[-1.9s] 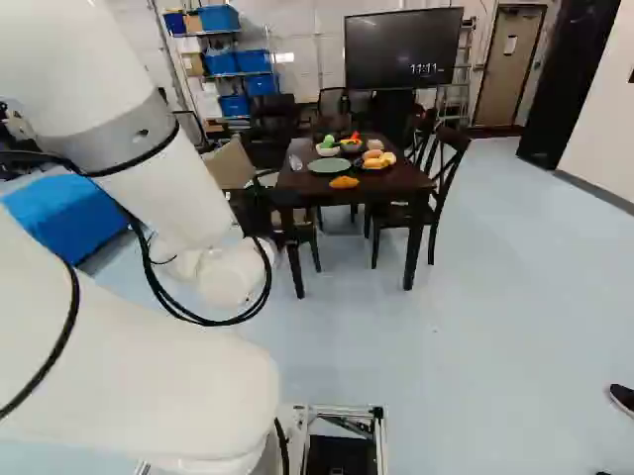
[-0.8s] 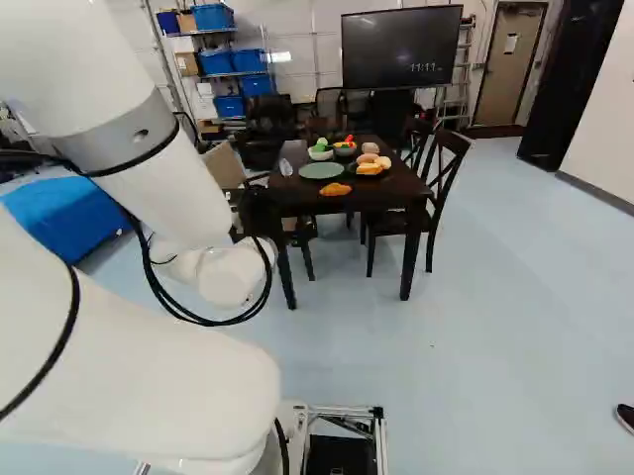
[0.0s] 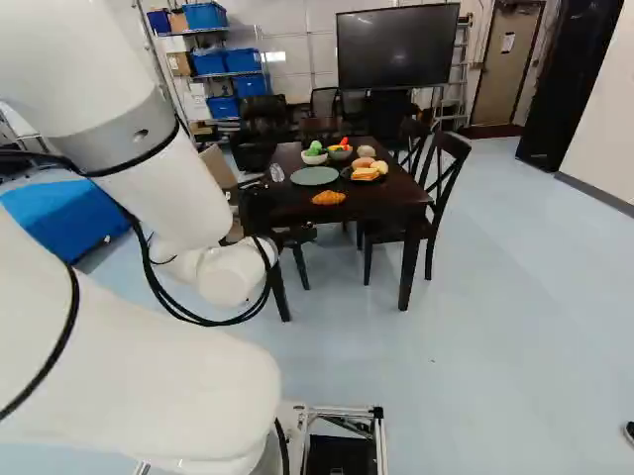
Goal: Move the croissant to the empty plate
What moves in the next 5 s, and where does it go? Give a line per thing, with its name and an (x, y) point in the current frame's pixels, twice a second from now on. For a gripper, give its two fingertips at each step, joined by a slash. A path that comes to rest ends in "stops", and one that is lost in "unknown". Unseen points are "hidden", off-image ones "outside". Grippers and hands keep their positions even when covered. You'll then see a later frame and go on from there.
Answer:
golden croissant: (328, 198) (326, 204) (320, 210) (314, 215) (308, 220) (303, 225) stops
black gripper with orange fingertips: (266, 224)/(314, 226) (266, 224)/(314, 226) (266, 224)/(314, 226) (266, 224)/(314, 226) (266, 224)/(314, 226) (266, 224)/(314, 226) (266, 224)/(314, 226) (267, 218)/(315, 219) (271, 207)/(317, 209) (274, 201)/(319, 203) (276, 198)/(318, 201)

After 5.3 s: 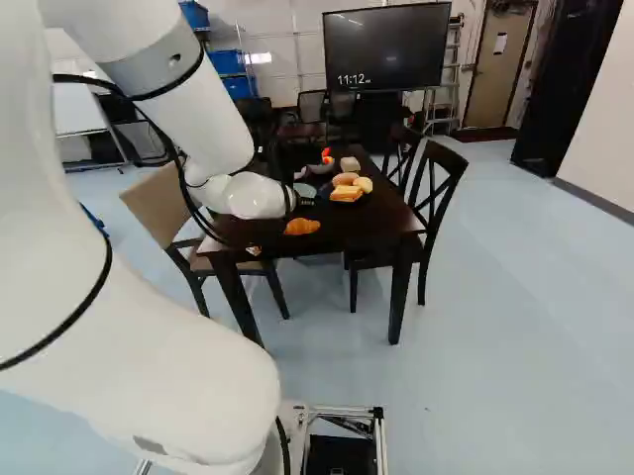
black gripper with orange fingertips: (276, 196)/(318, 199) (275, 195)/(316, 199) (273, 194)/(314, 200) (276, 196)/(314, 203) (277, 202)/(314, 209) (281, 203)/(317, 212) (285, 203)/(320, 212) (285, 204)/(321, 214) (285, 204)/(318, 217) (287, 205)/(313, 224) (289, 206)/(308, 231)

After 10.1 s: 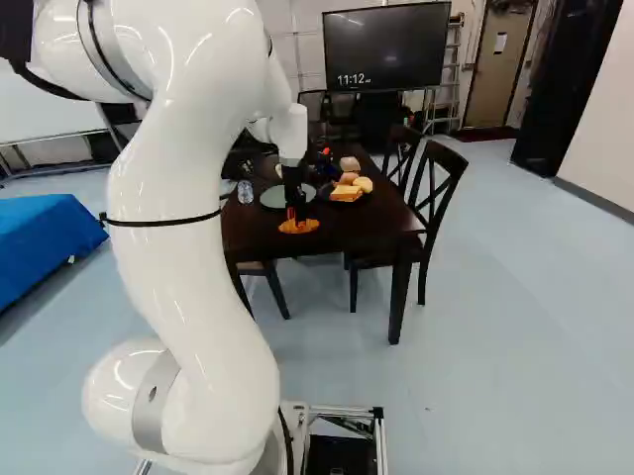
golden croissant: (299, 226) (298, 221) (298, 216) (298, 207) (297, 193) (294, 184) (290, 181) (287, 185) (288, 192) (288, 198) (288, 198)
black gripper with orange fingertips: (291, 219)/(300, 229) (290, 214)/(300, 224) (290, 209)/(299, 219) (290, 200)/(299, 210) (289, 187)/(298, 196) (287, 178)/(296, 187) (284, 175)/(293, 184) (281, 179)/(291, 187) (280, 182)/(293, 194) (277, 183)/(294, 199) (272, 181)/(290, 197)

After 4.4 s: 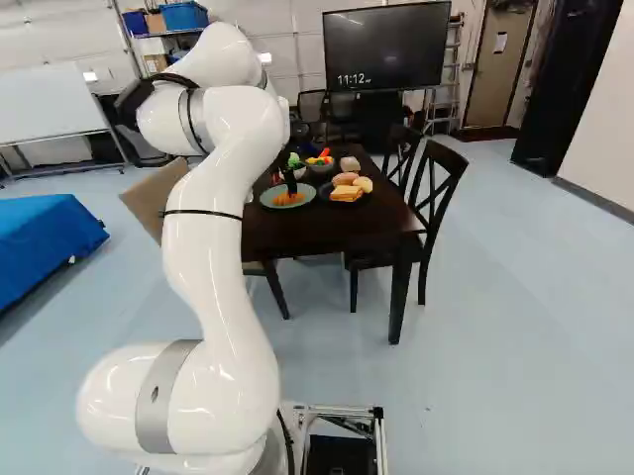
black gripper with orange fingertips: (278, 184)/(294, 199) (273, 181)/(291, 197) (268, 178)/(288, 196) (263, 175)/(284, 194) (262, 181)/(283, 200) (262, 187)/(282, 207) (262, 191)/(281, 214) (262, 195)/(281, 220) (262, 197)/(282, 222) (264, 199)/(287, 225) (267, 202)/(293, 228)

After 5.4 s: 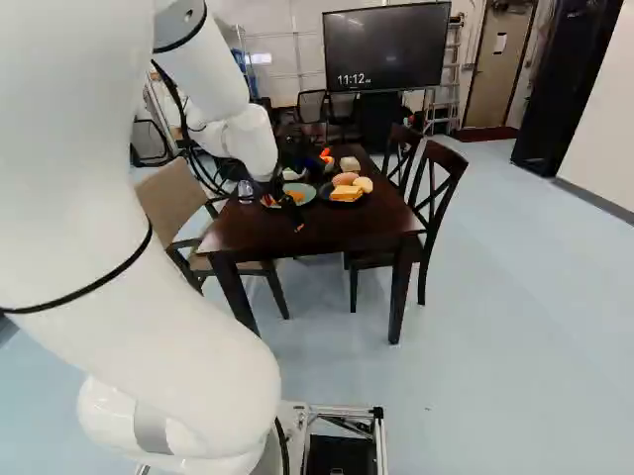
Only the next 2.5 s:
black gripper with orange fingertips: (269, 205)/(299, 230) (270, 211)/(306, 230) (268, 215)/(309, 227) (268, 218)/(312, 225) stops

